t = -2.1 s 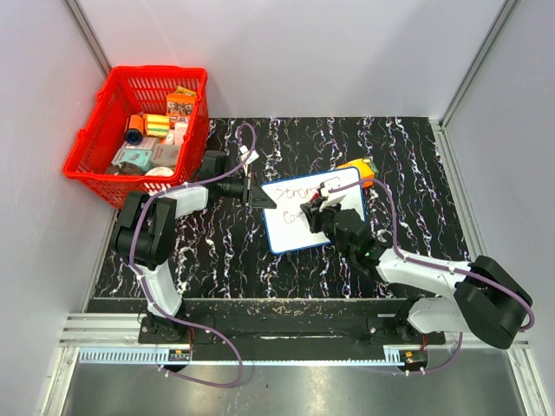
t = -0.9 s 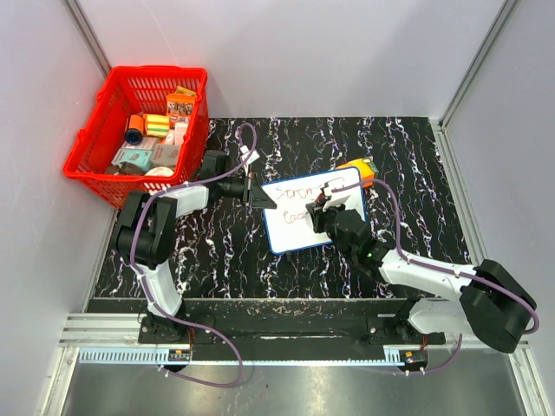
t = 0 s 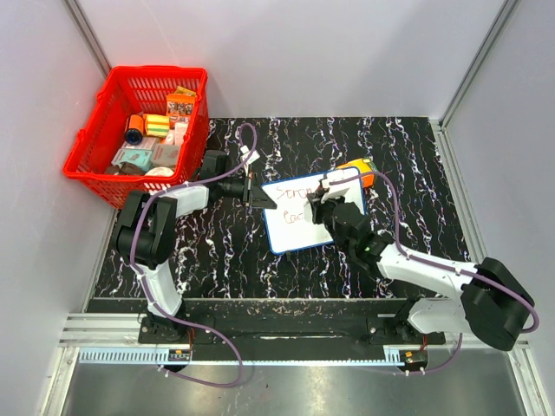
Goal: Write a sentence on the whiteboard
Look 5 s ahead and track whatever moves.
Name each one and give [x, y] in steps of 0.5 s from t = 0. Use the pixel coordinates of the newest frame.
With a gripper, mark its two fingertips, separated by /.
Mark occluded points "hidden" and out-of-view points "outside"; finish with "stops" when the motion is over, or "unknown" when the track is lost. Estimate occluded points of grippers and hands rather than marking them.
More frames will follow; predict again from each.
red marker: [317, 194] [317, 196] [319, 200] [319, 200] [319, 199] [319, 197] [321, 197] [325, 198] [333, 195] [343, 189] [341, 196]
robot's right gripper: [312, 193]/[312, 193] [311, 197]/[311, 197] [314, 203]/[314, 203] [314, 203]/[314, 203] [314, 202]/[314, 202] [314, 199]/[314, 199] [316, 196]/[316, 196] [319, 200]/[319, 200] [325, 198]/[325, 198] [339, 186]/[339, 186] [333, 199]/[333, 199]

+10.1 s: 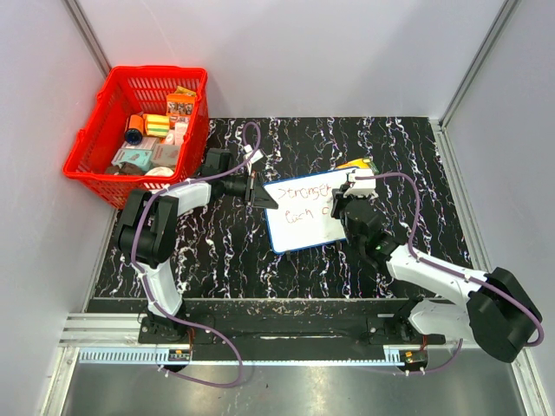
robot's right gripper: [338, 190]/[338, 190] [337, 192]/[337, 192] [338, 196]/[338, 196] [339, 200]/[339, 200] [348, 195]/[348, 195] [348, 195]/[348, 195] [345, 193]/[345, 193] [341, 192]/[341, 192] [340, 196]/[340, 196] [342, 198]/[342, 198] [344, 195]/[344, 195]

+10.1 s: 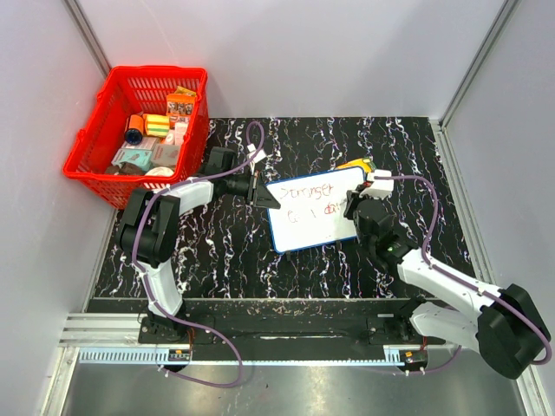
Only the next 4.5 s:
red marker: [356, 192] [356, 191] [356, 190] [356, 192] [356, 195] [358, 197] [361, 200] [364, 197] [363, 200] [358, 214]
robot's left gripper: [280, 206]/[280, 207] [280, 206]/[280, 207] [280, 206]/[280, 207] [280, 206]/[280, 207] [280, 206]/[280, 207] [280, 206]/[280, 207] [280, 206]/[280, 207] [278, 205]/[280, 207] [269, 212]/[280, 219] [247, 201]/[267, 211]
robot's right gripper: [353, 192]/[353, 192] [354, 189]/[354, 189] [354, 190]/[354, 190] [352, 193]/[352, 193] [352, 196]/[352, 196] [353, 203]/[353, 203] [357, 201]/[357, 201] [360, 196]/[360, 196] [361, 197]/[361, 197] [353, 212]/[353, 212]

